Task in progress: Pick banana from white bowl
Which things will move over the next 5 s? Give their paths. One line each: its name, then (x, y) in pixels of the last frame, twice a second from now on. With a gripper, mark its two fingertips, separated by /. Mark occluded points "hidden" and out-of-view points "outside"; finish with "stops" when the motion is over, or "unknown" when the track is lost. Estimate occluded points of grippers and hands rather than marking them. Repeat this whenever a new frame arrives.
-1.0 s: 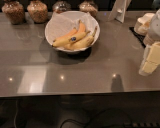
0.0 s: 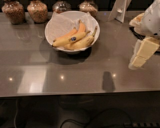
robot gripper with cream fingers: (132, 67)/(130, 24) (112, 57)/(111, 14) (91, 47)/(90, 5) (85, 44)/(83, 4) (81, 42)/(78, 2) (75, 40)/(72, 14) (72, 41)/(70, 25) (70, 44)/(68, 29) (68, 48)/(66, 32) (69, 48)/(67, 34) (70, 49)/(67, 36)

